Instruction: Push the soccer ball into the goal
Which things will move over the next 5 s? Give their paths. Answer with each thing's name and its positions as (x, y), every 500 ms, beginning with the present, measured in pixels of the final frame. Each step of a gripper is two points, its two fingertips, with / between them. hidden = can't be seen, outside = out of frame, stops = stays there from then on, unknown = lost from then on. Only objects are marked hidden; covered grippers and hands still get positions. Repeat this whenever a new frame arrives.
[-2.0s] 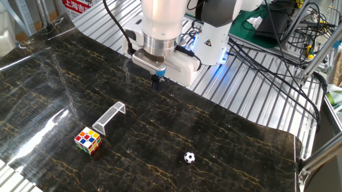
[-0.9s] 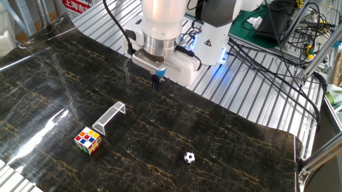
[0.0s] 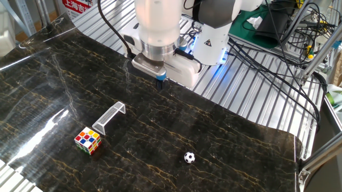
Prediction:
gripper: (161, 86)/(161, 86) (161, 87)/(161, 87) (161, 87)/(161, 87) (165, 88)/(165, 88) (166, 94)/(166, 94) (174, 96)/(174, 96) (174, 97)/(174, 97) (174, 97)/(174, 97) (181, 100)/(181, 100) (188, 103)/(188, 103) (197, 112)/(197, 112)

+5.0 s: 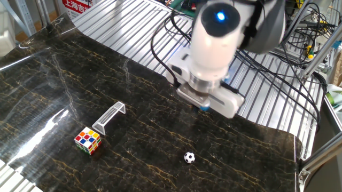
gripper: (195, 110)/(195, 110) (203, 116)/(203, 116) (201, 121)/(201, 121) (200, 120)/(200, 120) (205, 126)/(205, 126) (216, 137)/(216, 137) (215, 138)/(215, 138) (215, 139)/(215, 139) (213, 150)/(213, 150) (209, 160)/(209, 160) (207, 164)/(207, 164)

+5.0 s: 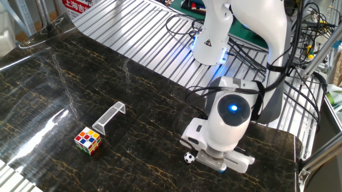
gripper: (207, 164)/(207, 164) (200, 165)/(200, 165) (195, 164)/(195, 164) (188, 161)/(188, 161) (173, 155)/(173, 155) (177, 158)/(177, 158) (192, 163)/(192, 163) (204, 158)/(204, 158) (204, 157)/(204, 157) (198, 157)/(198, 157) (183, 151)/(183, 151)

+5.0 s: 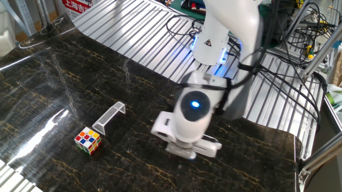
black and white soccer ball: hidden hidden (140, 138) (128, 139) (121, 142) (126, 149) (128, 156) (126, 161) (123, 167) (126, 172) (124, 170)
gripper: (182, 151)/(182, 151) (167, 146)/(167, 146) (167, 149)/(167, 149) (172, 150)/(172, 150) (176, 152)/(176, 152) (184, 155)/(184, 155) (192, 157)/(192, 157) (188, 166)/(188, 166) (176, 182)/(176, 182) (167, 190)/(167, 190) (166, 190)/(166, 190)

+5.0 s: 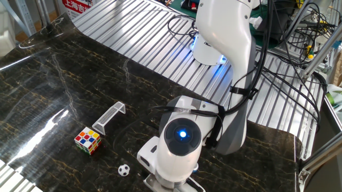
gripper: (166, 190)/(166, 190) (166, 189)/(166, 189) (162, 191)/(162, 191) outside outside outside outside (132, 186)/(132, 186) (131, 183)/(131, 183) (131, 181)/(131, 181) (128, 178)/(128, 178)

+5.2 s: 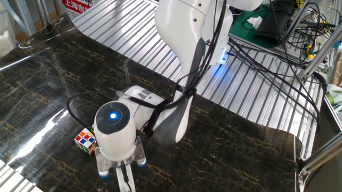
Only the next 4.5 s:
gripper: (124, 173)/(124, 173) (123, 169)/(123, 169) (122, 166)/(122, 166) (122, 167)/(122, 167) (115, 174)/(115, 174) (117, 171)/(117, 171) (122, 168)/(122, 168) (122, 168)/(122, 168) (118, 166)/(118, 166) (118, 165)/(118, 165)

